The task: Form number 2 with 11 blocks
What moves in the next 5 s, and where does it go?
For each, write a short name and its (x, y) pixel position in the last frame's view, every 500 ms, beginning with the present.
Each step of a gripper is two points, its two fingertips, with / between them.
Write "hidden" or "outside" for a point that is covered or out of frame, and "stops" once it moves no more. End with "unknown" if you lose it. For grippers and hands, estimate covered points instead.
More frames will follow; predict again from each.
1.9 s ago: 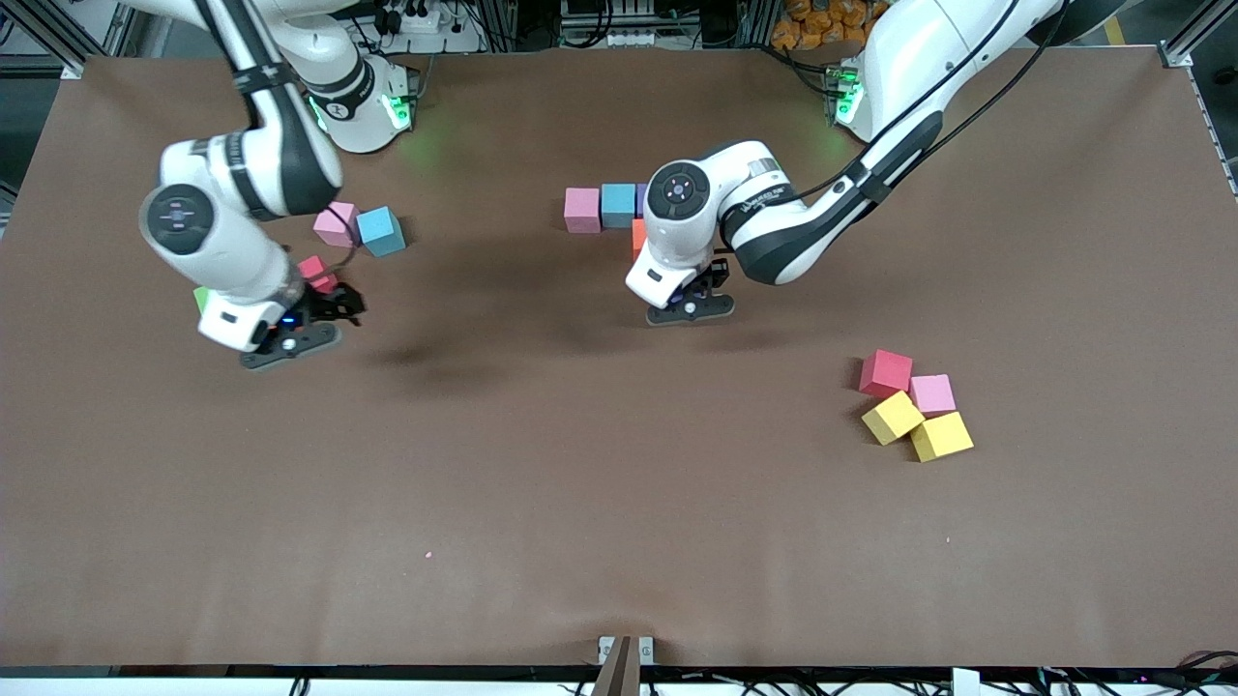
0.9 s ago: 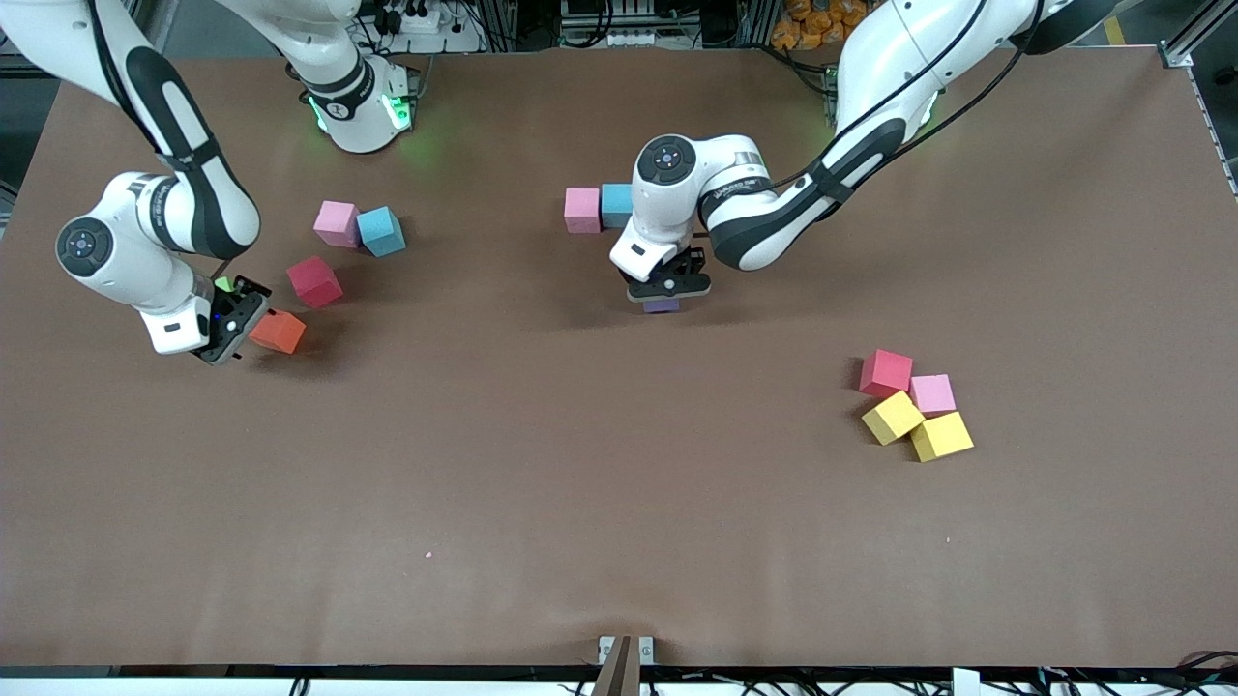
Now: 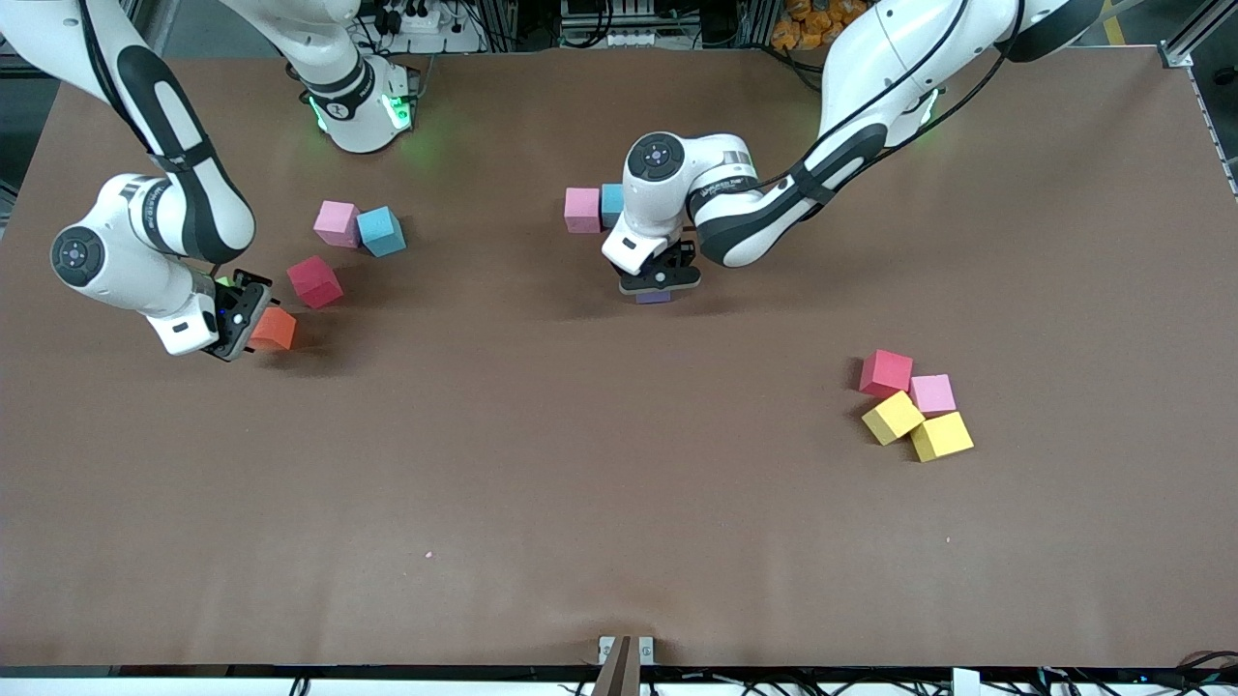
orange block: (273, 329) (273, 329) (275, 329) (277, 328) (278, 335) (280, 343) (290, 350) (312, 354) (344, 356) (406, 344) (485, 316)
robot's left gripper: (637, 278)/(665, 275) (637, 279)/(664, 275) (633, 275)/(661, 272) (633, 273)/(661, 270) (633, 273)/(664, 269) (635, 271)/(675, 265) (619, 281)/(666, 273) (614, 289)/(664, 281) (644, 317)/(695, 304) (739, 376)/(795, 361) (840, 423)/(898, 406)
robot's right gripper: (248, 347)/(272, 303) (252, 347)/(271, 302) (260, 345)/(274, 299) (266, 346)/(278, 301) (266, 342)/(275, 313) (258, 356)/(269, 327) (269, 371)/(283, 343) (289, 377)/(303, 346) (333, 371)/(350, 342) (394, 355)/(416, 329) (461, 330)/(479, 302)

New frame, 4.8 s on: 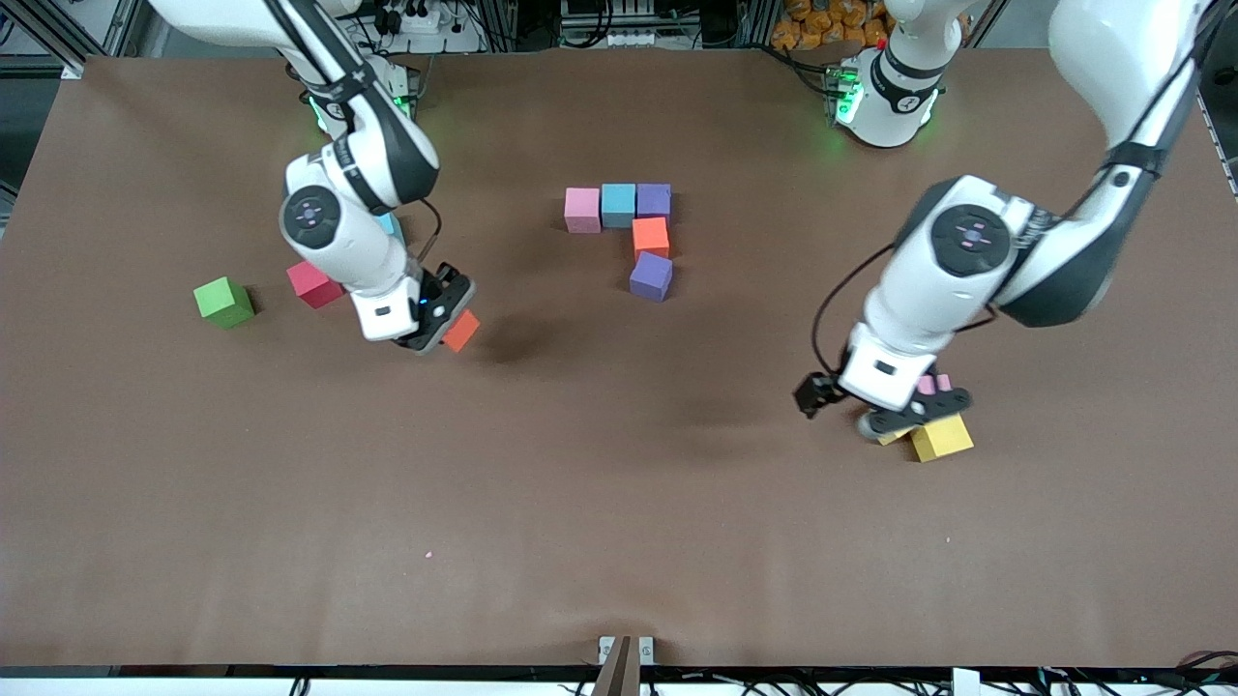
orange block: (457, 329) (537, 294) (572, 286) (602, 279) (613, 278) stops
robot's left gripper: (809, 413)/(866, 397) (883, 429)/(940, 411) (943, 426)/(1004, 413) (950, 425)/(1007, 413) (916, 422)/(971, 411) (918, 426)/(972, 415) (927, 433)/(979, 420) (927, 437)/(978, 424) (922, 440)/(972, 427) (924, 439)/(972, 427) (924, 438)/(961, 428)
robot's right gripper: (438, 340)/(458, 313) (519, 305)/(533, 278) (568, 286)/(577, 259) (589, 291)/(597, 265) (601, 288)/(608, 262) (604, 291)/(611, 265) (610, 292)/(614, 266) (610, 293)/(613, 267) stops

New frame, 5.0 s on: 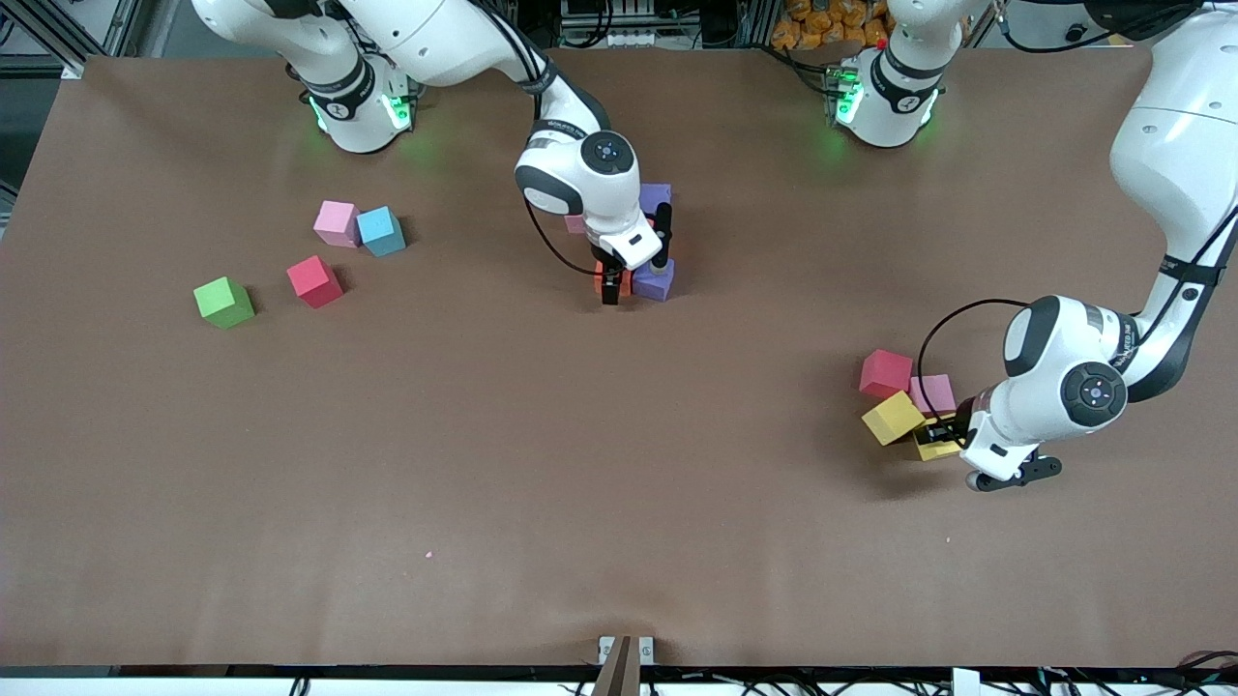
yellow block: (942, 437) (956, 447) (956, 450) (947, 451) (866, 431) (778, 402) (719, 369) (681, 339) (644, 307) (615, 283) (589, 271)
robot's left gripper: (924, 438)/(961, 428) (943, 447)/(975, 440) (951, 457)/(985, 451) (937, 448)/(973, 444) (851, 426)/(885, 416) (760, 397)/(790, 378) (704, 368)/(727, 342) (662, 340)/(678, 310) (630, 310)/(640, 279) (599, 285)/(604, 254) (579, 274)/(582, 244)
robot's right gripper: (612, 302)/(617, 261) (617, 302)/(621, 261) (609, 297)/(615, 255) (578, 295)/(584, 252) (446, 320)/(473, 276) (320, 340)/(363, 299) (246, 348)/(297, 312) (230, 361)/(277, 327) (219, 354)/(261, 320) (187, 333)/(229, 301) (173, 312)/(217, 285)

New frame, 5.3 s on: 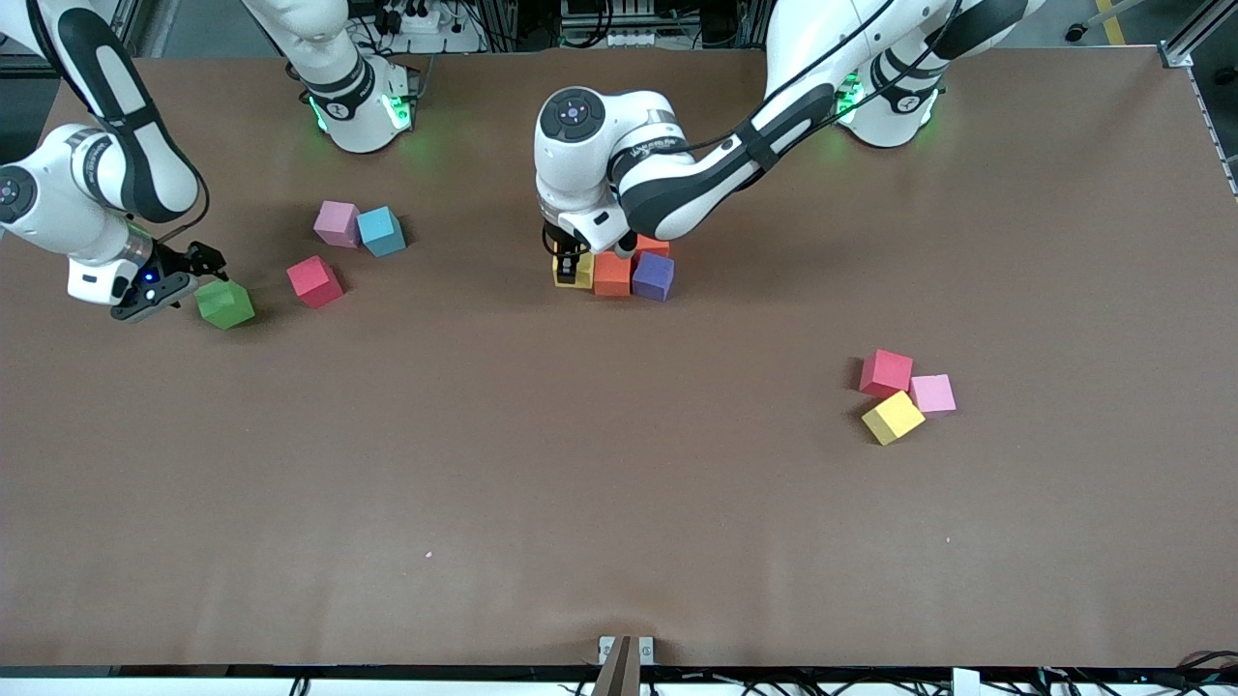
green block: (222, 302) (222, 302) (224, 303) (225, 304) (226, 304) (228, 305) (228, 315) (238, 328) (242, 336) (248, 342) (266, 348)
robot's right gripper: (177, 302)/(221, 277) (183, 299)/(227, 275) (185, 301)/(229, 279) (191, 304)/(235, 282) (201, 308)/(243, 285) (211, 310)/(241, 291) (209, 321)/(235, 303) (221, 333)/(247, 312) (220, 343)/(248, 321) (223, 346)/(251, 324) (246, 354)/(275, 332)

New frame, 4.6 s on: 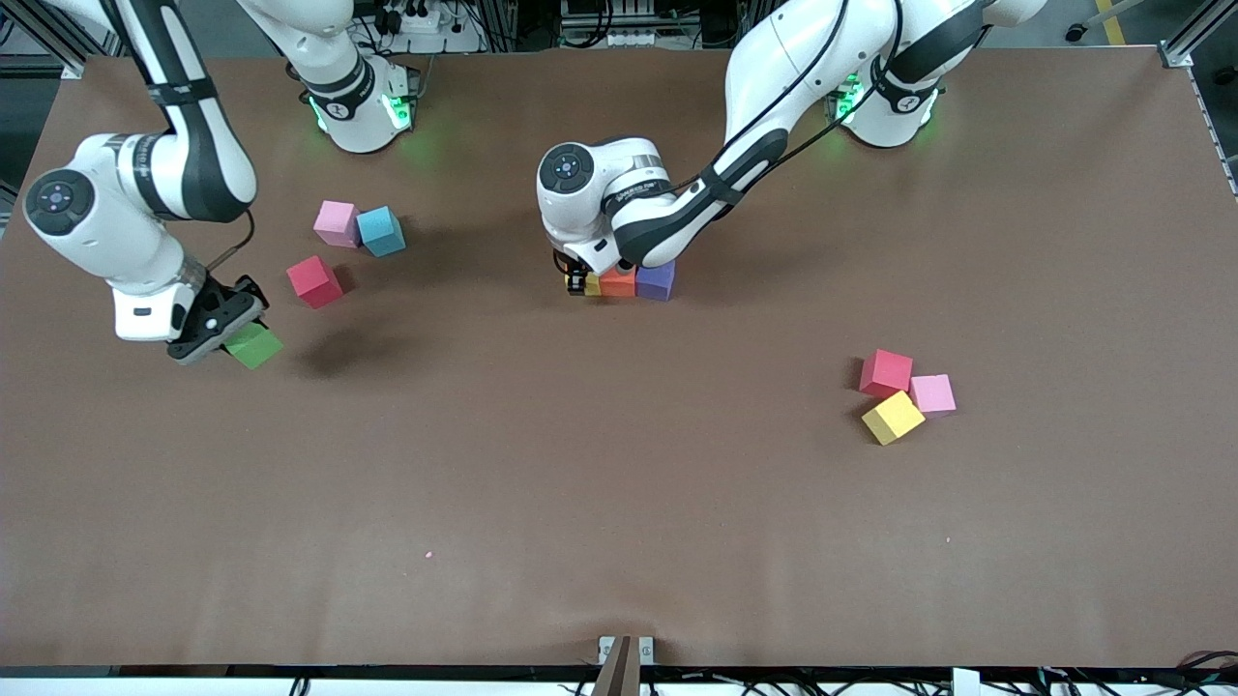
green block: (251, 344) (271, 350) (292, 356) (324, 358) (385, 352) (456, 342) (540, 327) (571, 328) (590, 316) stops
robot's left gripper: (579, 286)/(579, 258) (582, 286)/(582, 258) (589, 296)/(589, 251) (560, 284)/(562, 239) (559, 284)/(562, 237) (602, 323)/(606, 271) (689, 386)/(702, 332) (781, 408)/(802, 352) (848, 394)/(884, 345) (902, 392)/(957, 366) (891, 384)/(952, 384)
robot's right gripper: (231, 350)/(259, 328) (246, 355)/(275, 333) (273, 363)/(303, 342) (295, 365)/(326, 346) (344, 358)/(377, 343) (438, 342)/(470, 330) (521, 328)/(552, 320) (553, 328)/(583, 325) (571, 317)/(601, 313) stops

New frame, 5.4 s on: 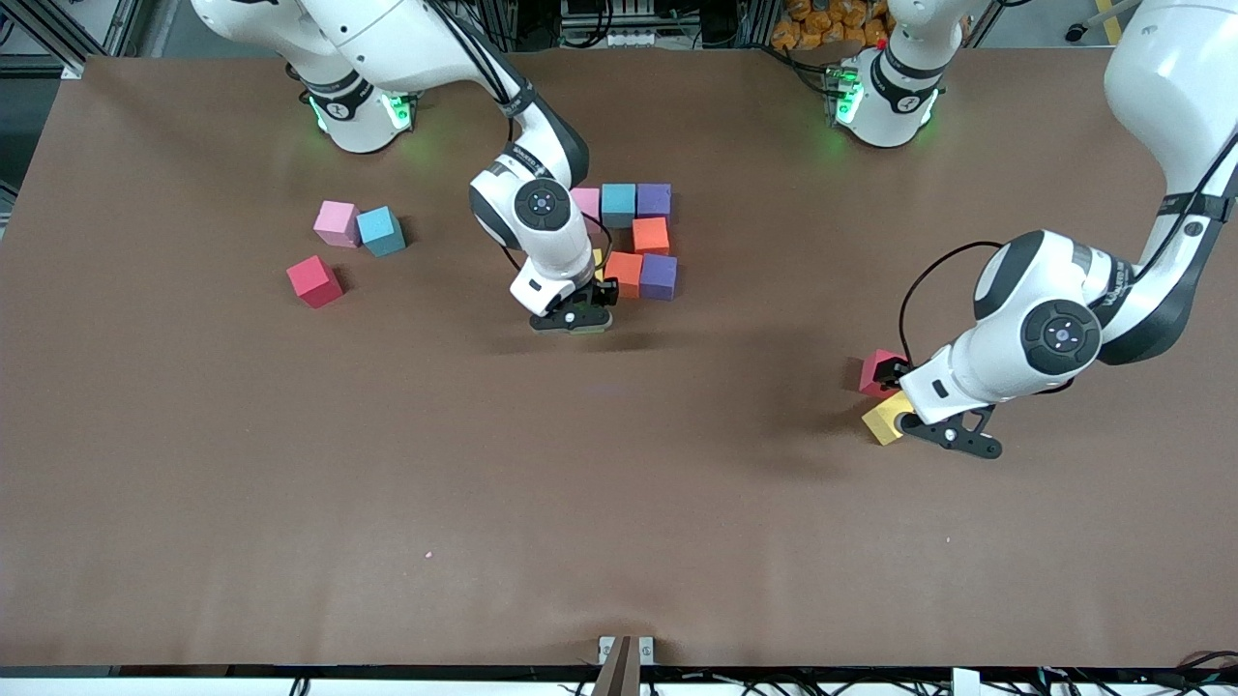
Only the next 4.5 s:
robot's left gripper: (886, 387)/(944, 404) (870, 396)/(922, 418) (867, 403)/(917, 428) (862, 404)/(911, 432) (865, 406)/(912, 437) (869, 403)/(914, 435) (881, 399)/(925, 432) stops
robot's right gripper: (568, 314)/(598, 311) (562, 313)/(601, 310) (551, 318)/(601, 314) (456, 321)/(512, 311) (340, 310)/(395, 293) (288, 289)/(339, 268) stops

